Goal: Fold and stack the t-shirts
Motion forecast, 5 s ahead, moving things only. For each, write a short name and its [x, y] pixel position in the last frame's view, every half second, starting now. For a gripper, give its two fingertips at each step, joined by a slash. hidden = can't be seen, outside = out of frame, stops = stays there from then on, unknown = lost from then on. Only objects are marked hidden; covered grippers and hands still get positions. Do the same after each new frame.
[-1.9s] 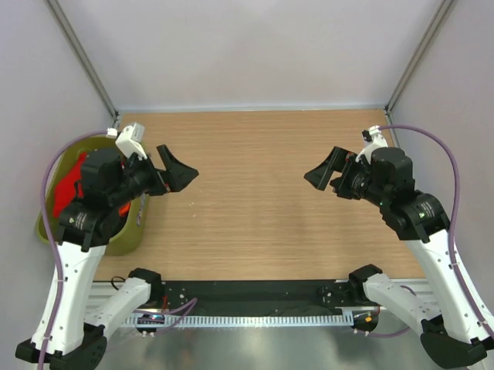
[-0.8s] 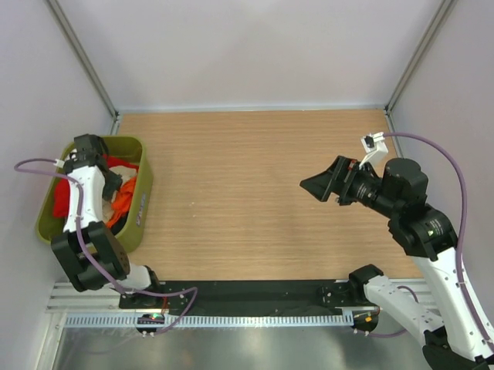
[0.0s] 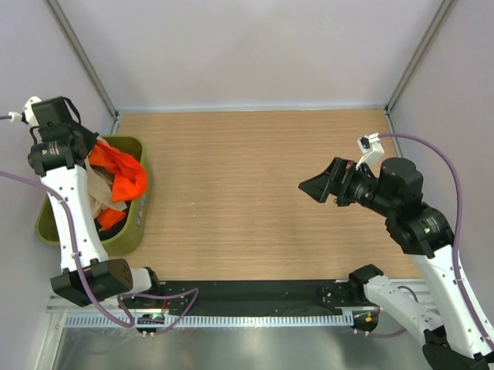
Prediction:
orange t-shirt: [116, 179] [113, 186] [114, 188] [106, 182] [117, 191] [128, 175] [148, 171] [116, 182] [124, 194] [125, 192] [122, 181]
olive green plastic bin: [97, 196] [97, 196] [100, 194] [126, 182] [147, 178] [156, 167] [151, 169] [108, 193] [107, 198] stops
beige t-shirt: [97, 182] [99, 183] [87, 185] [86, 193] [101, 208] [107, 196] [109, 165] [76, 180] [76, 181] stops
red t-shirt: hidden [79, 191] [79, 191] hidden [129, 177] [145, 169] [153, 176] [89, 200] stops
black t-shirt: [110, 226] [110, 226] [110, 226] hidden [140, 205] [144, 193] [152, 187] [127, 214] [122, 221] stops
robot's left gripper: [88, 141]/[89, 140] [67, 161]/[87, 141] [129, 186]/[143, 176] [108, 144]/[112, 141] [118, 139]/[119, 139] [148, 127]/[154, 123] [182, 151]/[184, 151] [144, 186]/[150, 185] [118, 182]/[137, 174] [128, 186]/[130, 185] [119, 128]/[119, 128]
robot's right gripper: [300, 184]/[319, 183] [302, 186]/[321, 185] [302, 186]/[321, 186] [302, 188]/[322, 188] [304, 189]/[324, 188] [301, 189]/[322, 190] [301, 189]/[322, 190] [303, 190]/[323, 191] [304, 193]/[324, 193] stops

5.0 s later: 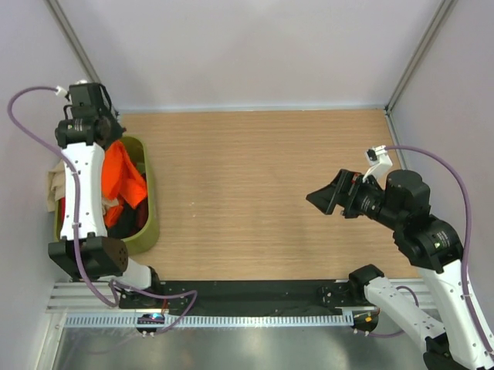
orange t-shirt: [121, 180] [127, 184] [129, 185] [126, 180] [145, 153] [201, 165] [235, 199] [234, 199] [262, 196] [280, 196] [282, 196]
beige t-shirt: [79, 183] [79, 183] [79, 183] [80, 185] [83, 188] [88, 185] stops
red t-shirt: [89, 200] [89, 200] [89, 200] [89, 200] hidden hidden [100, 190] [97, 190] stops
black t-shirt: [122, 221] [122, 221] [122, 221] [122, 221] [120, 221] [117, 221] [114, 221] [110, 221] stops
robot's left gripper: [117, 135]/[117, 135] [184, 54]/[185, 53] [108, 172]/[123, 159] [125, 182]/[125, 182] [120, 95]/[120, 95] [245, 102]/[249, 100] [206, 204]/[218, 198] [160, 216]/[175, 206] [166, 205]/[182, 195] [203, 184]/[218, 176] [224, 185]/[227, 183]
robot's right gripper: [306, 194]/[327, 195] [305, 191]/[326, 192] [304, 192]/[325, 194] [304, 192]/[325, 193] [302, 190]/[323, 192] [303, 185]/[325, 188] [284, 176]/[306, 181] [275, 189]/[293, 192] [314, 183]/[315, 184] [301, 162]/[315, 168] [257, 184]/[268, 192]

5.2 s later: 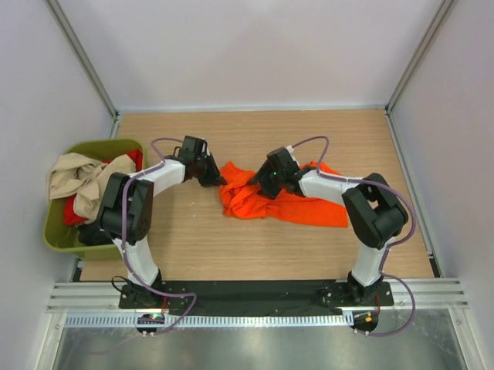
orange t-shirt: [282, 196] [282, 186] [236, 161] [251, 193] [256, 200] [271, 197] [273, 193] [277, 192] stops
robot's left gripper: [226, 183]/[226, 183] [221, 157]/[221, 157] [218, 150]/[218, 150] [216, 185]/[229, 182] [240, 215]/[256, 216] [201, 206]/[217, 200] [211, 214]/[224, 209] [213, 201]/[213, 201] [187, 179]/[187, 179] [189, 186]/[189, 186] [196, 193]/[196, 193]
robot's right gripper: [249, 184]/[259, 192] [272, 159]/[273, 159] [310, 150]/[311, 150] [309, 191]/[310, 191] [317, 192]/[318, 192] [330, 167]/[340, 171] [304, 225]/[316, 229] [314, 224]/[314, 224] [338, 177]/[338, 177] [335, 152]/[337, 153] [332, 190]/[341, 195]

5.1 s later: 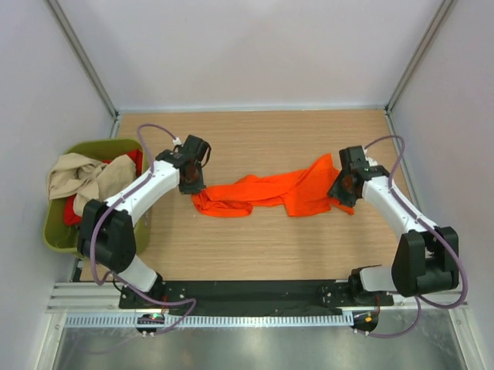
orange t-shirt: [279, 190] [279, 190] [280, 190] [285, 190] [299, 194] [298, 195] [298, 195] [299, 188] [306, 149] [321, 174] [298, 156]
robot's left gripper: [196, 193]/[196, 193] [197, 192]/[197, 192] [183, 193]/[196, 190] [191, 206]/[206, 201] [205, 201]/[214, 190] [201, 203]/[205, 192] [198, 207]/[202, 199] [201, 196]/[201, 196] [163, 112]/[163, 112] [172, 130]/[172, 130] [178, 75]/[178, 75]
robot's right gripper: [330, 197]/[339, 203] [323, 203]/[330, 209] [330, 205]/[330, 205] [359, 184]/[359, 184] [363, 189]/[363, 189] [359, 189]/[359, 189] [358, 189]/[358, 189] [358, 185]/[358, 185] [410, 92]/[410, 92] [461, 128]/[461, 128] [396, 41]/[396, 41]

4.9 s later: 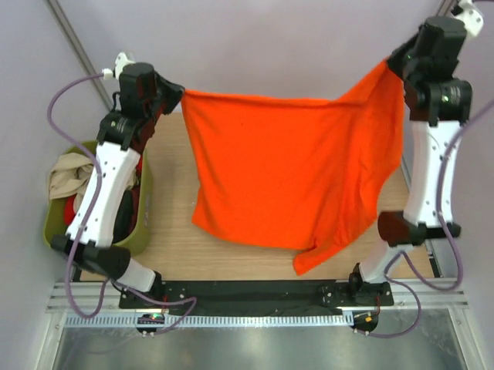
orange t-shirt: [297, 166] [305, 85] [282, 155] [276, 190] [276, 190] [276, 190] [277, 180] [278, 159] [281, 85] [271, 131] [266, 182]
robot's left gripper: [180, 86]/[180, 86] [163, 82]/[163, 82] [178, 172]/[178, 172] [180, 213]/[180, 213] [179, 215]/[179, 215] [182, 207]/[182, 207] [189, 194]/[189, 194] [189, 155]/[189, 155] [164, 46]/[164, 46] [178, 147]/[178, 147] [179, 198]/[179, 198]
robot's right gripper: [398, 49]/[398, 49] [443, 41]/[443, 41] [389, 180]/[389, 180] [378, 220]/[378, 220] [367, 215]/[367, 215] [370, 195]/[370, 195] [365, 182]/[365, 182] [373, 141]/[373, 141] [409, 23]/[409, 23] [380, 131]/[380, 131] [366, 208]/[366, 208]

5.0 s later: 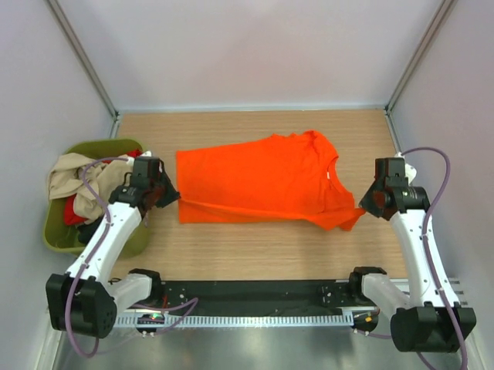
robot's left gripper: [179, 196]/[179, 196] [178, 210]/[178, 210] [175, 209]/[175, 209] [181, 207]/[181, 207] [175, 199]/[181, 197] [189, 211]/[200, 208] [190, 226]/[200, 223] [194, 219]/[195, 219] [191, 218]/[191, 218] [179, 218]/[192, 215] [189, 201]/[206, 195]
robot's right gripper: [366, 207]/[366, 207] [360, 202]/[360, 202] [348, 190]/[348, 190] [351, 175]/[351, 175] [343, 167]/[343, 167] [352, 175]/[364, 182] [355, 202]/[362, 209] [350, 207]/[353, 209] [361, 212]/[361, 212] [367, 201]/[374, 208] [318, 198]/[325, 205]

